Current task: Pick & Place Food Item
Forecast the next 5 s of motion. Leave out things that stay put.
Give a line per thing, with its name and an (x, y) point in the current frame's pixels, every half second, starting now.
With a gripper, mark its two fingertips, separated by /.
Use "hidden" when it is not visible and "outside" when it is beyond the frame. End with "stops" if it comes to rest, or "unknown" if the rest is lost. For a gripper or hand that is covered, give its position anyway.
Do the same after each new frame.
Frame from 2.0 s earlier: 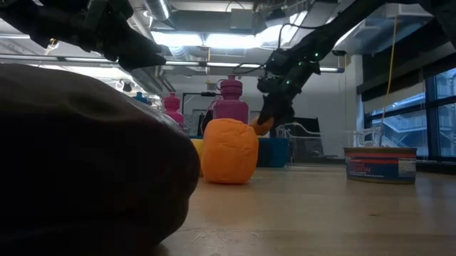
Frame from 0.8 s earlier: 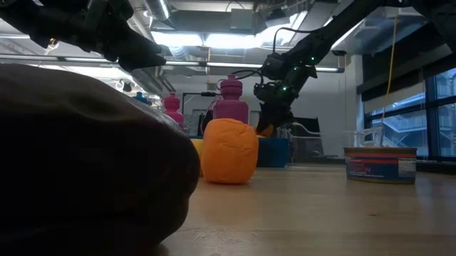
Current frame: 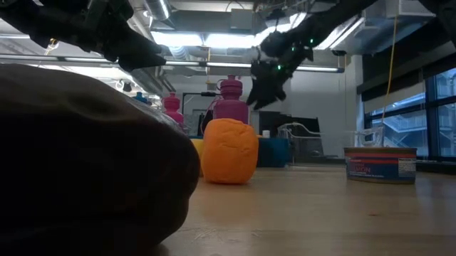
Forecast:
robot's left gripper: (165, 61)/(161, 51) (163, 59)/(161, 47) (158, 58)/(154, 46) (157, 62)/(153, 49) (158, 63)/(155, 49) (158, 64)/(155, 48) (147, 84)/(140, 68) (146, 103)/(136, 93) (152, 108)/(145, 103) (157, 102)/(152, 96) (158, 101)/(153, 94)
robot's right gripper: (245, 103)/(253, 108) (236, 56)/(242, 63) (245, 38)/(248, 50) (281, 28)/(277, 47) (304, 41)/(298, 60) (304, 41)/(298, 60) (287, 37)/(280, 59) (266, 53)/(262, 69) (315, 76)/(307, 92) (373, 101)/(363, 112) (381, 149)/(373, 147)

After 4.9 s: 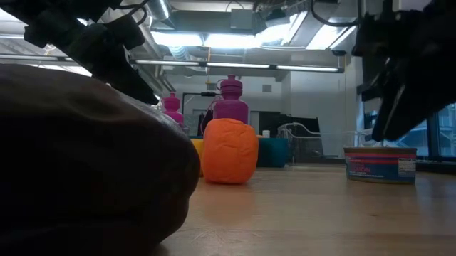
salmon can: (380, 165) (380, 165) (379, 165) (379, 165) (371, 164) (370, 159) (360, 125) (350, 82) (336, 70) (319, 74) (306, 83)
robot's right gripper: (385, 142)/(375, 142) (379, 159)/(373, 153) (381, 164)/(375, 157) (380, 166)/(375, 160) (373, 160)/(373, 160) (371, 147)/(371, 147) (360, 109)/(360, 109) (351, 55)/(351, 55) (333, 57)/(333, 57) (319, 62)/(319, 62) (304, 73)/(304, 73)

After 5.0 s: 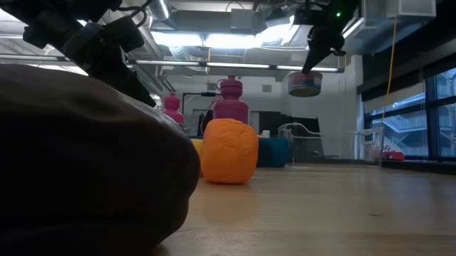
salmon can: (305, 84) (303, 102) (301, 122) (300, 136) (299, 143) (299, 144) (299, 148) (299, 153) stops
robot's right gripper: (303, 73)/(303, 73) (300, 93)/(300, 93) (298, 116)/(298, 116) (294, 129)/(294, 129) (294, 136)/(294, 136) (293, 136)/(293, 136) (293, 137)/(293, 137) (293, 146)/(293, 146) (291, 147)/(292, 146) (291, 147)/(293, 146) (297, 124)/(298, 122)

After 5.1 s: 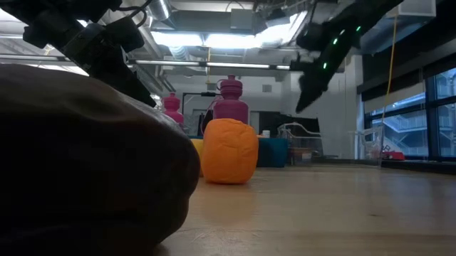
robot's left gripper: (155, 104)/(150, 96) (156, 95)/(150, 85) (153, 65)/(147, 53) (150, 56)/(143, 42) (151, 57)/(145, 47) (152, 66)/(146, 54) (159, 82)/(154, 71) (166, 87)/(162, 78) (170, 79)/(165, 72) (174, 67)/(171, 59) (175, 63)/(168, 52)
robot's right gripper: (296, 111)/(298, 111) (296, 50)/(297, 54) (309, 24)/(306, 34) (307, 21)/(302, 32) (275, 33)/(272, 44) (208, 40)/(210, 50) (213, 60)/(220, 66) (232, 66)/(239, 69) (234, 68)/(244, 75) (237, 69)/(249, 75) (234, 72)/(245, 79)

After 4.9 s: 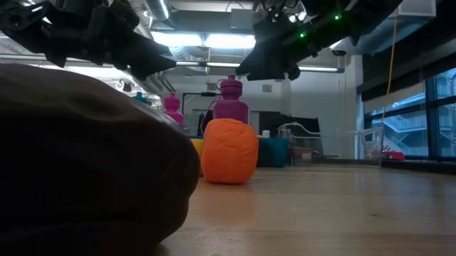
magenta water bottle: (231, 128) (231, 128) (231, 128) (231, 128) (231, 128) (230, 128) (228, 124) (223, 106) (218, 94) (214, 87) (214, 86)
robot's left gripper: (175, 63)/(168, 51) (175, 65)/(168, 53) (175, 65)/(168, 53) (175, 65)/(168, 53) (175, 65)/(168, 53) (175, 65)/(168, 53) (175, 65)/(168, 53) (174, 71)/(172, 60) (185, 51)/(183, 39) (207, 55)/(207, 43) (222, 59)/(223, 48)
robot's right gripper: (236, 72)/(247, 79) (233, 68)/(243, 76) (226, 72)/(236, 80) (225, 75)/(235, 82) (223, 77)/(232, 84) (225, 78)/(230, 82) (226, 79)/(228, 80) (220, 57)/(222, 59) (214, 41)/(215, 43) (212, 35)/(213, 37) (212, 35)/(213, 37)

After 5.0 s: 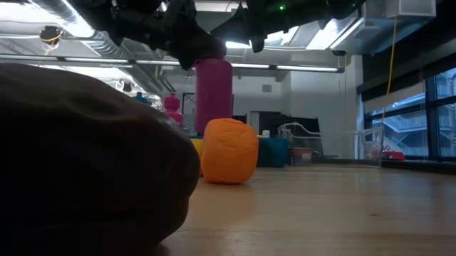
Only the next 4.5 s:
magenta water bottle: (214, 86) (214, 86) (214, 86) (210, 84) (194, 75) (176, 68) (151, 74) (157, 92) (156, 105) (154, 113)
robot's left gripper: (222, 59)/(223, 48) (224, 56)/(224, 45) (224, 55)/(224, 47) (223, 55)/(224, 48) (215, 50)/(216, 43) (179, 35)/(182, 30) (157, 48)/(163, 46) (163, 69)/(170, 67) (163, 83)/(170, 82) (159, 92)/(167, 90)
robot's right gripper: (212, 35)/(213, 37) (212, 35)/(213, 38) (212, 36)/(213, 38) (210, 29)/(213, 37) (219, 9)/(223, 22) (245, 27)/(251, 36) (271, 41)/(275, 52) (281, 50)/(285, 64) (281, 48)/(285, 61) (281, 47)/(285, 61)

